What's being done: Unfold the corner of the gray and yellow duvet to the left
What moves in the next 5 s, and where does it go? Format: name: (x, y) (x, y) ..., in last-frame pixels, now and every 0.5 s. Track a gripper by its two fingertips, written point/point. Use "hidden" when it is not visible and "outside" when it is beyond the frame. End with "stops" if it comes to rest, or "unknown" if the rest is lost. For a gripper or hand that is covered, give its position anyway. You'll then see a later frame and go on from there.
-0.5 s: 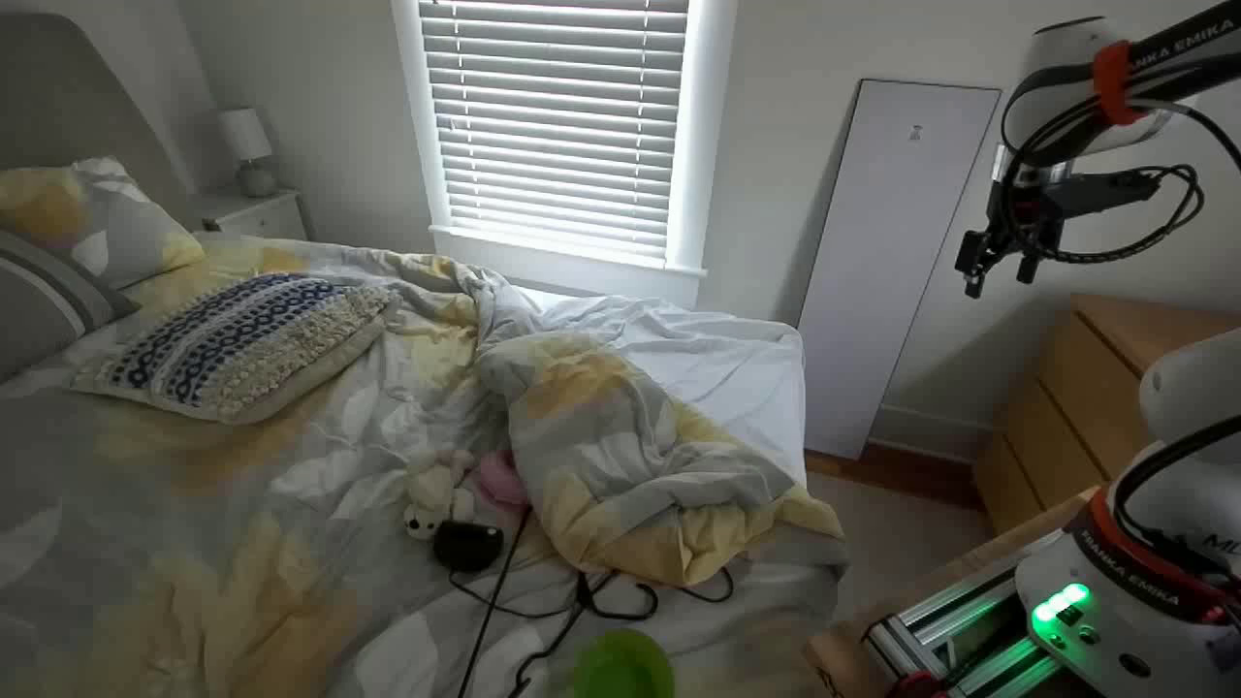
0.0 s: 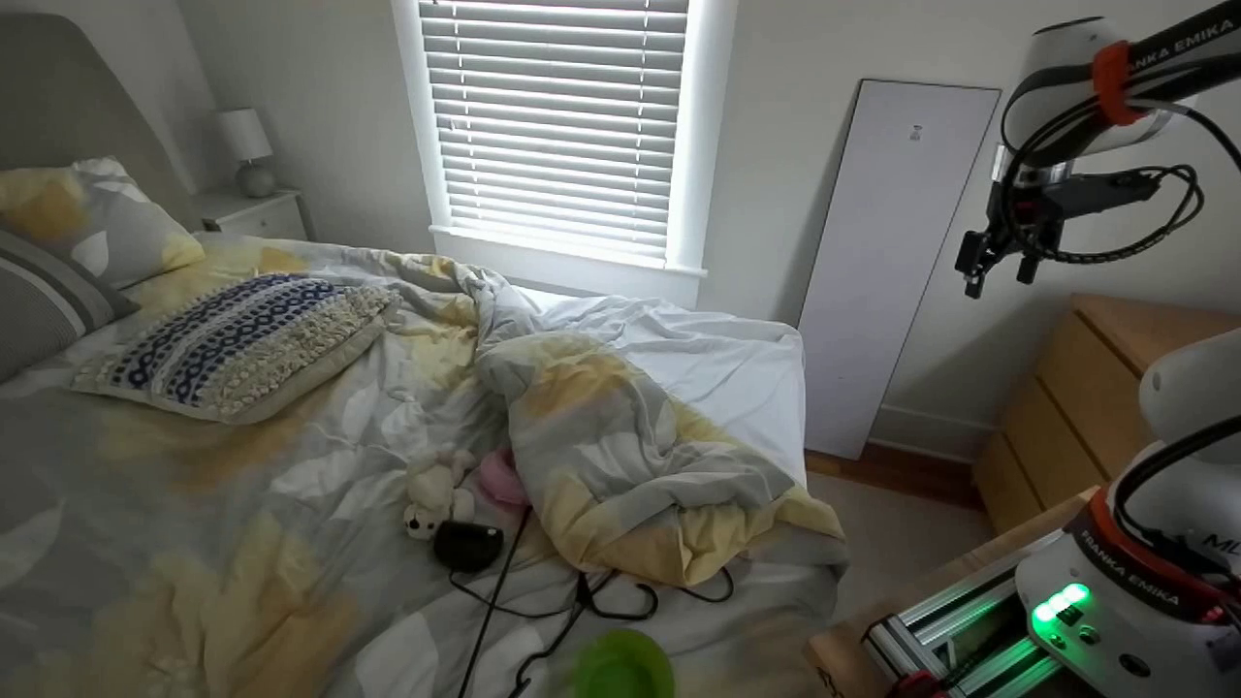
gripper: (1022, 281)/(975, 295) (974, 289)/(933, 305) (895, 339)/(860, 348) (831, 388)/(805, 392) (822, 391)/(796, 394) (793, 419)/(769, 420) (781, 441)/(757, 441) (776, 454)/(752, 449) (766, 466)/(747, 456) (753, 469)/(746, 465) (733, 448)/(731, 447)

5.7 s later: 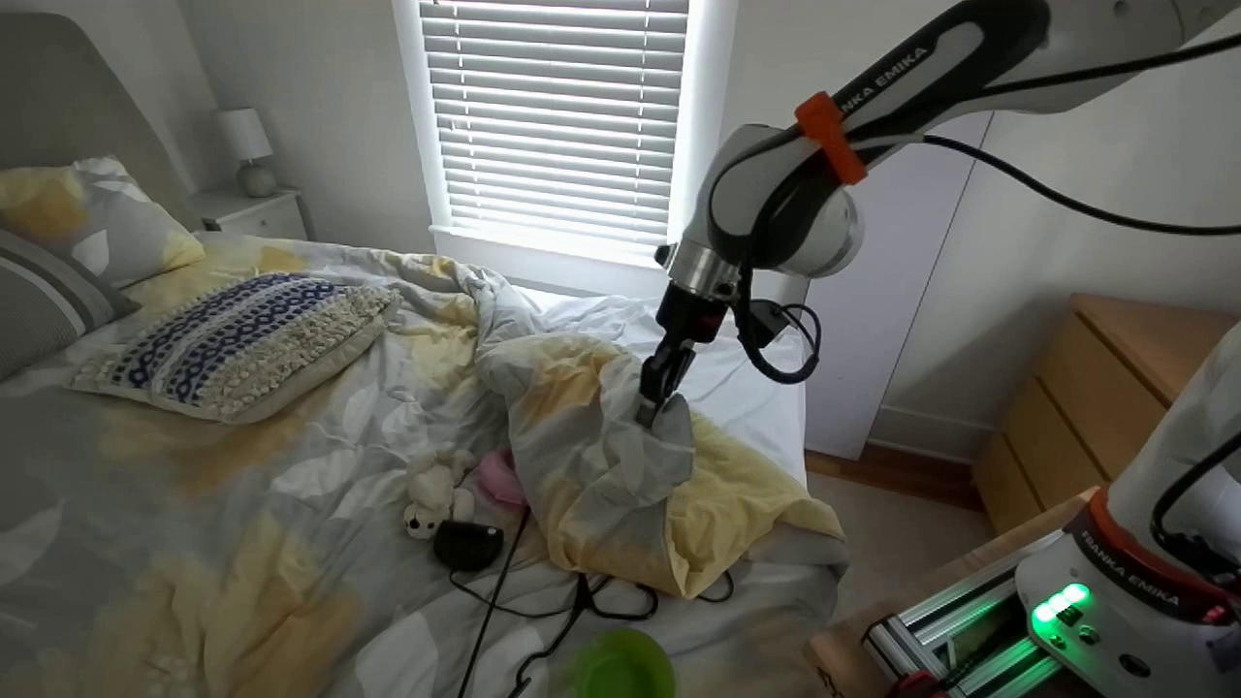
gripper: (648, 421)/(645, 423) (597, 423)/(595, 427) (599, 419)/(596, 423) (534, 409)/(532, 414) (420, 499)/(420, 507) (338, 593)/(340, 601) (317, 582)/(333, 619) (330, 427)/(328, 498) (463, 328)/(442, 378) (569, 345)/(532, 388) (611, 351)/(567, 388)

